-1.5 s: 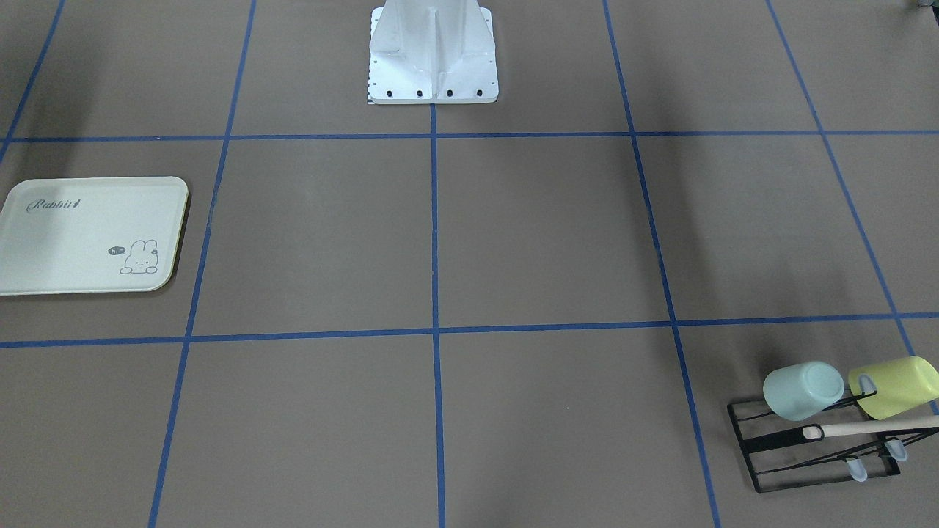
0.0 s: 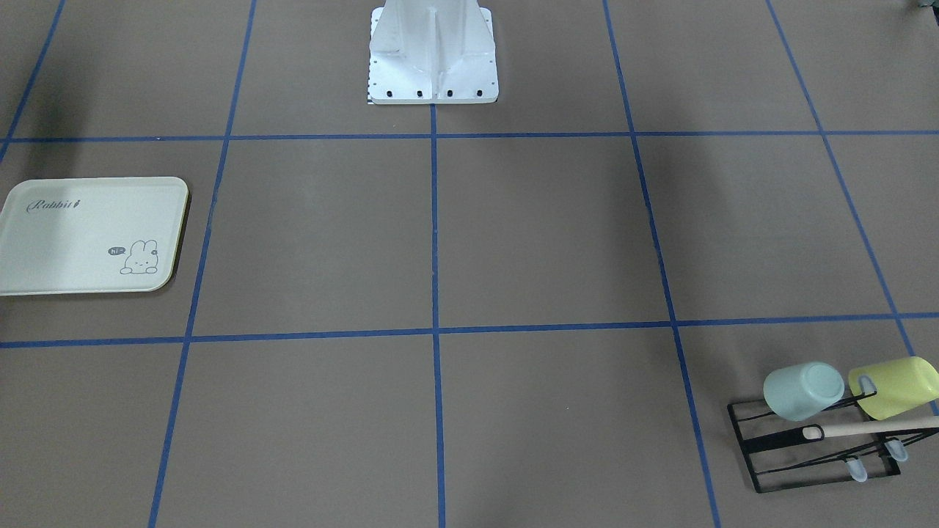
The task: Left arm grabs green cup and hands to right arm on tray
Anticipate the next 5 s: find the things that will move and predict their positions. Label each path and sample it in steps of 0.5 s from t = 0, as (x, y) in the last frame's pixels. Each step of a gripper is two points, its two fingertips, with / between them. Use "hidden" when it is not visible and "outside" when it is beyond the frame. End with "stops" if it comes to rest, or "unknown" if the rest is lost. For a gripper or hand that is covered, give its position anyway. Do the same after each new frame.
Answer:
pale green cup: (803, 390) (803, 390) (803, 390) (803, 390) (803, 390) (803, 390) (803, 391) (804, 393) (806, 395) (815, 395) (824, 382)
robot's left gripper: outside outside outside/(910, 251) (906, 331)/(841, 310) (853, 372)/(788, 355) (833, 384)/(769, 369) (823, 390)/(760, 376) (824, 391)/(764, 378) (828, 392)/(768, 381) (829, 395)/(783, 386) (855, 386)/(805, 375)

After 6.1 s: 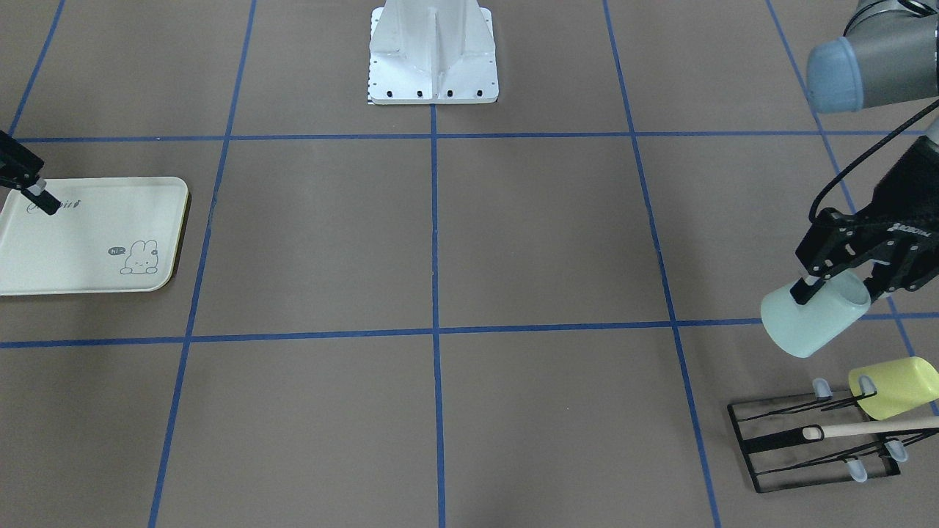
pale green cup: (814, 314) (687, 262) (535, 177) (463, 89) (432, 36) (431, 31) (430, 27) (427, 21) (424, 16) (421, 11) (418, 9)
robot's left gripper: (837, 310)/(789, 300) (707, 264)/(666, 251) (551, 182)/(511, 161) (476, 83)/(437, 49) (453, 43)/(416, 1) (456, 45)/(420, 5) (454, 38)/outside (446, 32)/outside (445, 23)/outside (444, 20)/outside (440, 13)/outside
robot's right gripper: (54, 211)/outside (143, 164)/(104, 202) (235, 103)/(221, 160) (311, 48)/(322, 113) (360, 4)/(382, 75) outside/(389, 42) outside/(393, 29) outside/(395, 26) outside/(396, 25) outside/(400, 9) outside/(400, 3)

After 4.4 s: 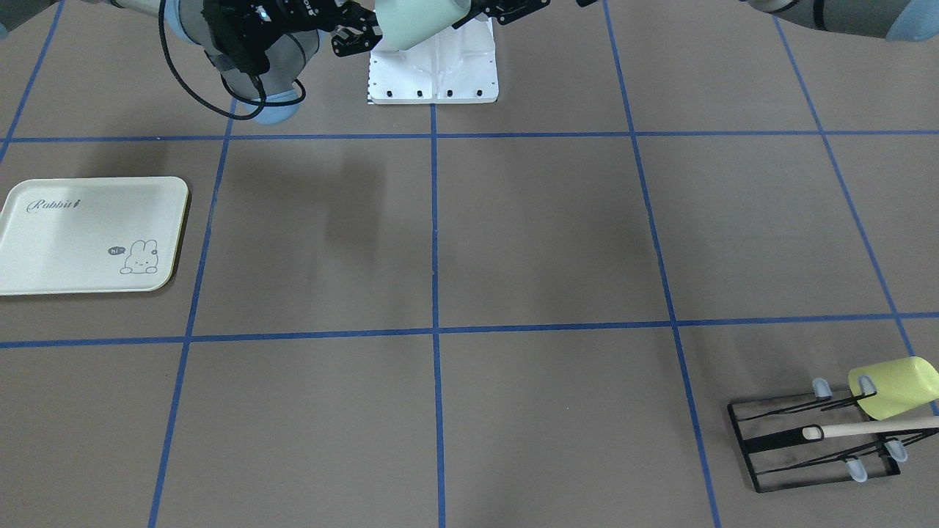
pale green cup: (421, 12) (418, 9) (415, 7) (404, 20) (386, 48) (366, 77) (309, 128) (252, 179) (178, 195) (99, 180) (63, 162)
robot's left gripper: (444, 20)/outside (441, 15)/outside (438, 11)/outside (444, 12)/outside (456, 20)/outside (476, 42)/outside (496, 95)/(442, 43) (593, 172)/(537, 144) (718, 209)/(655, 198) (885, 216)/(813, 204) outside/(926, 181)
robot's right gripper: outside/(400, 14) outside/(400, 3) outside/(400, 1) outside outside (352, 52)/(353, 55) (356, 134)/(355, 137) (287, 179)/(285, 181) (198, 184)/(196, 184) (125, 171)/(121, 171) (95, 153)/(92, 153)

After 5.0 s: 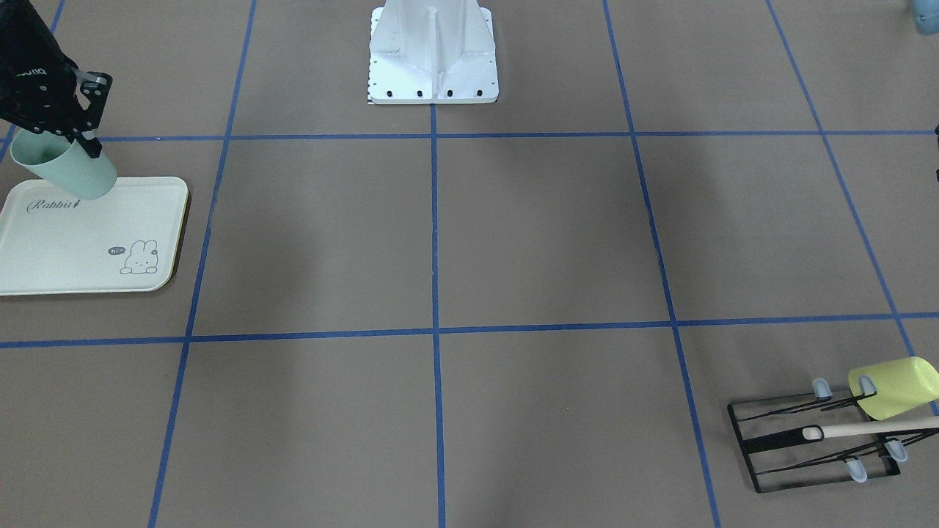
pale green cup: (65, 163) (45, 151) (39, 176) (35, 206) (43, 220) (56, 227) (69, 234) stops
robot's left gripper: outside/(923, 182) outside outside stops
robot's right gripper: (97, 154)/(94, 155) (73, 140)/(70, 141) (51, 144)/(48, 144) (50, 197)/(48, 197) (70, 223)/(67, 224) (100, 222)/(71, 228) (76, 203)/(13, 218) outside outside outside outside

